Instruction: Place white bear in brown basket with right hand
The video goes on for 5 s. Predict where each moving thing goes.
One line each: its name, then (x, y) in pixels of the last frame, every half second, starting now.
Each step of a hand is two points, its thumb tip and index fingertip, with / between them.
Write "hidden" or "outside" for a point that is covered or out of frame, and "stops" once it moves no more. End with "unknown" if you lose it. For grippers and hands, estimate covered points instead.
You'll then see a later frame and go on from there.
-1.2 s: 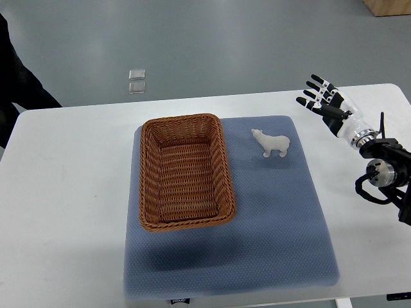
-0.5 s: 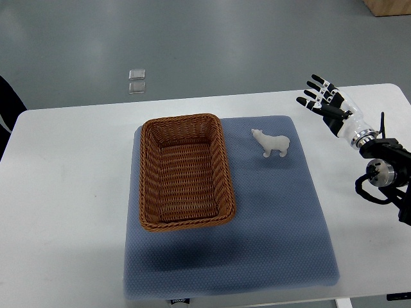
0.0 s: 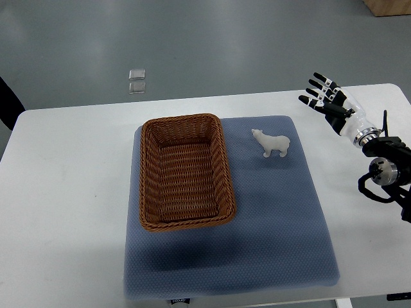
white toy bear: (272, 142) (272, 142) (272, 142) (272, 142) (272, 142) (272, 142) (272, 142) (272, 142) (272, 142) (266, 135) (230, 113)
right robot hand: (310, 104)/(299, 98) (314, 101)/(303, 94) (314, 99)/(303, 93) (306, 106)/(295, 95) (290, 120)/(278, 96) (274, 134)/(262, 98) (271, 144)/(257, 107) (275, 151)/(260, 121) (278, 155)/(264, 132) (270, 144)/(260, 125) (235, 122)/(225, 102)

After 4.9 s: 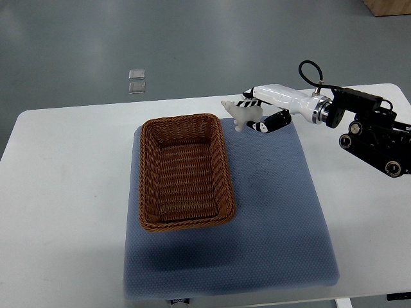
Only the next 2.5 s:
white toy bear: (243, 114) (199, 129) (188, 168) (189, 185) stops
right robot hand: (248, 124)/(238, 105) (207, 133)/(191, 112) (209, 136)/(188, 101) (238, 124)/(220, 88) (275, 108)/(261, 89) (305, 96)/(294, 90)

